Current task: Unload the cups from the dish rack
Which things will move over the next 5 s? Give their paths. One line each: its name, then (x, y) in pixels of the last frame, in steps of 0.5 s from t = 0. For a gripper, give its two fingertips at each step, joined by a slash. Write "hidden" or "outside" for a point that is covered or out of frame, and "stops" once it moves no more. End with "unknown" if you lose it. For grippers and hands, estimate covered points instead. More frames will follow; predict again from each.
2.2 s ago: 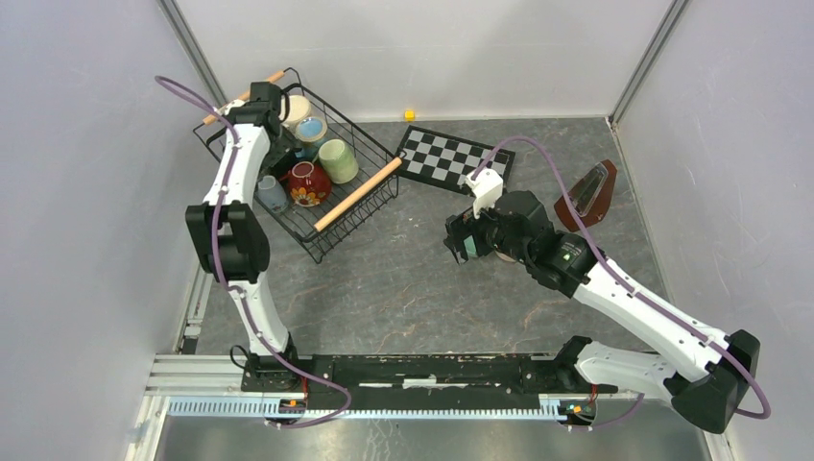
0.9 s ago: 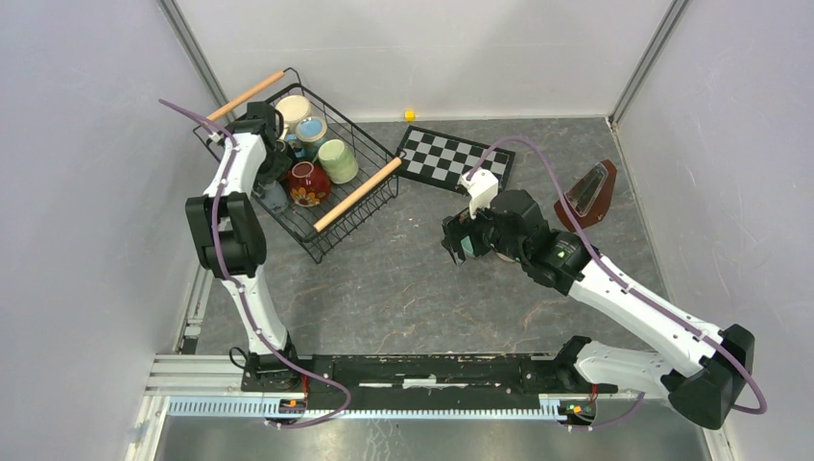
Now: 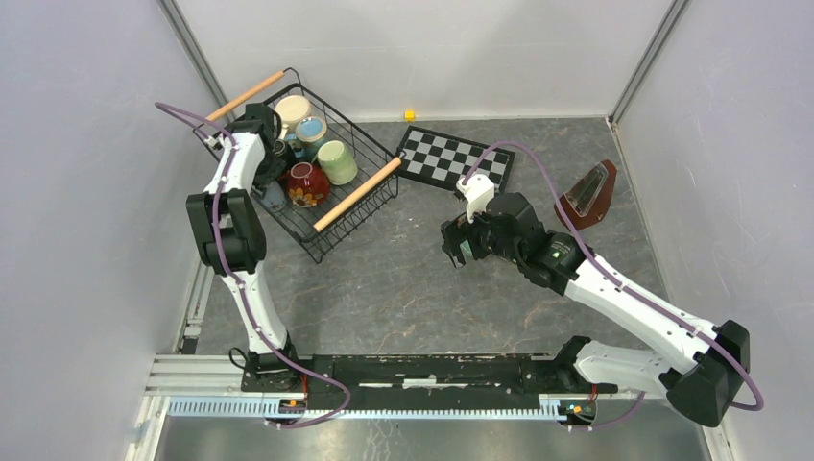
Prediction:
small grey-blue mug with white interior: (271, 194) (271, 194) (271, 188) (272, 182) (275, 175) (292, 163) (320, 152) (354, 147) (383, 152) (404, 155) (416, 155)
robot's left gripper: (261, 196)/(272, 182) (262, 196)/(273, 182) (258, 190)/(269, 174) (256, 183)/(269, 167) (260, 175)/(274, 159) (275, 168)/(290, 152) (299, 151)/(316, 135) (341, 150)/(358, 134) (373, 159)/(387, 142) (387, 164)/(400, 146) (402, 164)/(412, 145)
robot's right gripper: (444, 245)/(474, 223) (443, 246)/(474, 223) (443, 245)/(474, 222) (441, 242)/(472, 220) (436, 238)/(468, 218) (424, 225)/(455, 207) (417, 204)/(445, 189) (410, 182)/(432, 170) (411, 171)/(425, 162) (413, 167)/(419, 160) (417, 167)/(418, 164)

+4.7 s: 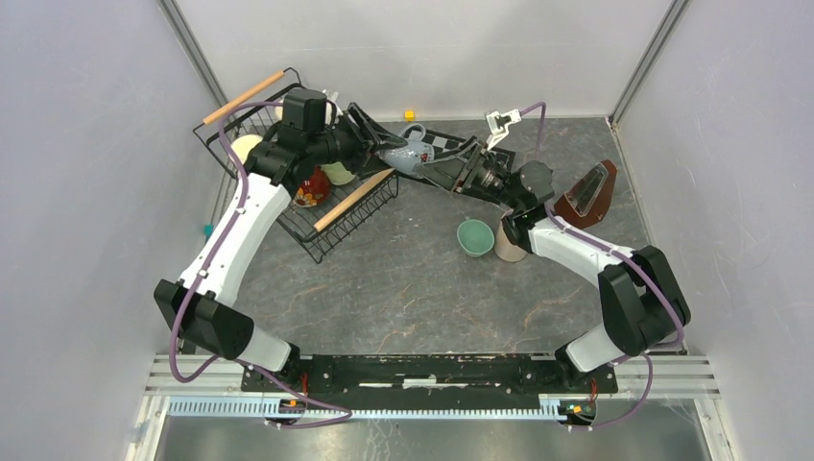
small grey-blue mug with white interior: (410, 155) (419, 155) (427, 158) (445, 165) (443, 182) hidden hidden hidden (441, 239) stops
robot's left gripper: (394, 162)/(405, 144) (404, 164)/(414, 145) (403, 178)/(418, 148) (399, 182)/(413, 154) (373, 198)/(396, 181) (325, 211)/(354, 200) (323, 221)/(353, 210) (322, 224)/(352, 213) (323, 226)/(354, 215) stops
robot's right gripper: (414, 167)/(417, 161) (418, 166)/(418, 165) (419, 169)/(419, 168) (435, 171)/(436, 171) (435, 197)/(437, 197) (428, 229)/(430, 228) (432, 244)/(434, 243) (434, 249)/(435, 248) (437, 252)/(439, 250) (434, 256)/(443, 247) (425, 244)/(450, 223)

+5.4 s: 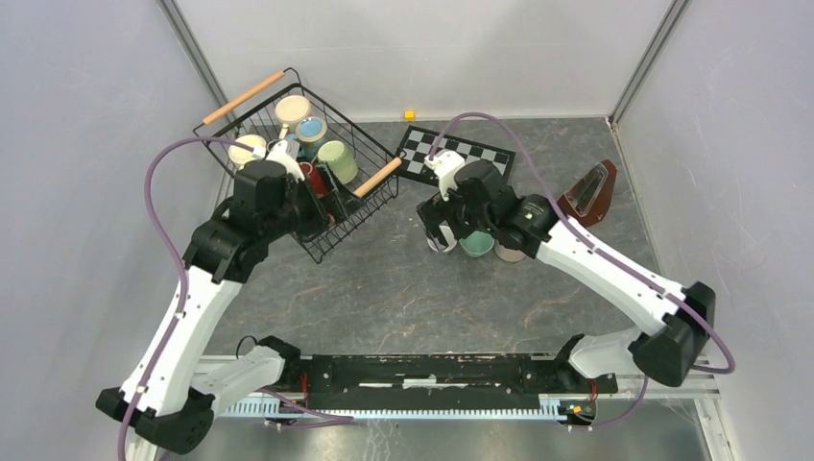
large red floral mug: (308, 185) (308, 185) (308, 185) (308, 185) (308, 186) (309, 190) (312, 194) (315, 197) stops
robot's left gripper: (331, 215)/(362, 202) (311, 162)/(346, 142) (286, 165)/(313, 141) (287, 168)/(309, 144) (287, 178)/(307, 155) (288, 188)/(307, 164) (292, 197)/(310, 174) (301, 205)/(322, 182) (292, 204)/(309, 177) (293, 203)/(305, 178) (293, 202)/(302, 181)
robot's right gripper: (428, 232)/(459, 208) (439, 229)/(471, 204) (445, 234)/(478, 209) (451, 240)/(483, 215) (452, 245)/(484, 220) (454, 250)/(485, 226) (454, 254)/(485, 231) (453, 256)/(484, 233) stops

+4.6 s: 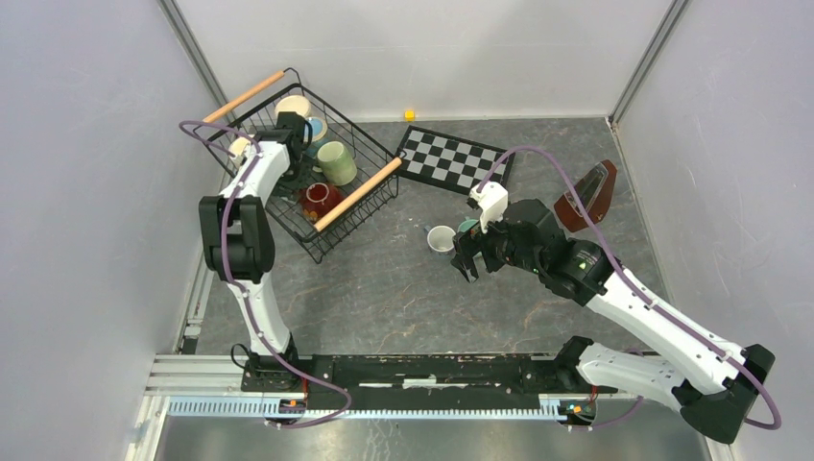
large red floral mug: (319, 201) (319, 201) (319, 201) (320, 201) (312, 196) (309, 189) (309, 164) (334, 154) (366, 165) (382, 168) (396, 167)
robot's left gripper: (293, 203)/(304, 178) (292, 203)/(301, 183) (296, 196)/(298, 192) (297, 194)/(300, 190) (293, 180)/(297, 176) (293, 170)/(297, 166) (292, 142)/(297, 139) (317, 129)/(323, 126) (350, 139)/(356, 138) (365, 141)/(370, 140) (383, 138)/(388, 138)
robot's right gripper: (452, 260)/(482, 235) (453, 262)/(482, 238) (454, 266)/(483, 241) (453, 264)/(483, 239) (450, 259)/(480, 235) (445, 248)/(475, 224) (423, 202)/(450, 179) (416, 180)/(433, 153) (412, 172)/(417, 147) (411, 171)/(408, 150) (414, 175)/(406, 156)

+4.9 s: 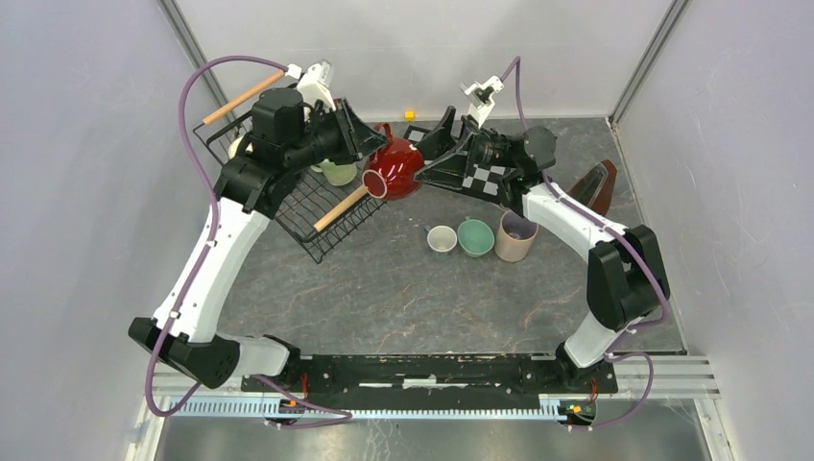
large red floral mug: (394, 168) (407, 163) (414, 160) (418, 157) (447, 166) (504, 185) (537, 214) (558, 247) (567, 261) stops
robot's left gripper: (381, 139)/(386, 138) (396, 130)/(400, 130) (405, 126)/(409, 127) (391, 120)/(417, 119) (367, 126)/(398, 120) (371, 161)/(402, 156) (380, 176)/(411, 173) (385, 182)/(415, 180) stops
robot's right gripper: (414, 175)/(406, 154) (419, 178)/(412, 167) (417, 175)/(417, 174) (416, 173)/(416, 171) (431, 172)/(432, 171) (479, 189)/(481, 188) (530, 217)/(533, 217) (549, 255)/(551, 255) (542, 264)/(545, 264) stops

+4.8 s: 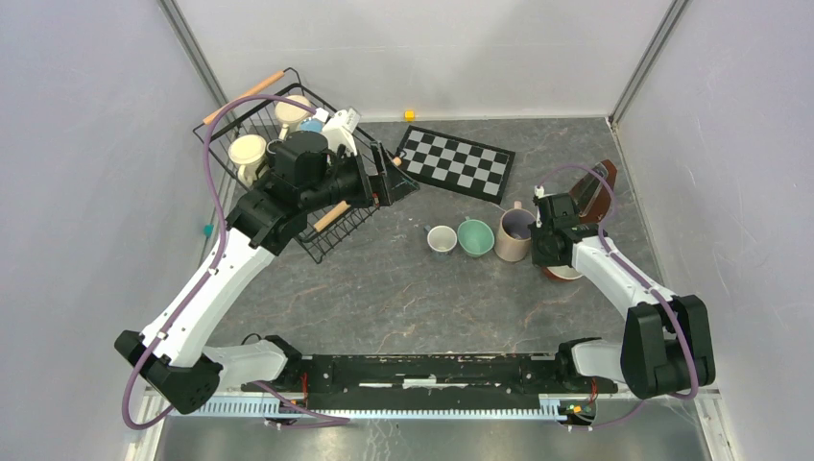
robot's left gripper: (388, 187)/(417, 185) (388, 190)/(417, 188) (387, 192)/(417, 191) (387, 194)/(417, 192) (384, 196)/(414, 193) (349, 175)/(386, 166) (306, 151)/(342, 133) (308, 143)/(336, 122) (313, 152)/(338, 131) (318, 166)/(341, 146) (321, 167)/(343, 148)
robot's right gripper: (539, 262)/(541, 262) (539, 261)/(543, 261) (536, 258)/(543, 258) (537, 250)/(549, 249) (531, 232)/(569, 230) (500, 230)/(538, 222) (488, 227)/(525, 216) stops

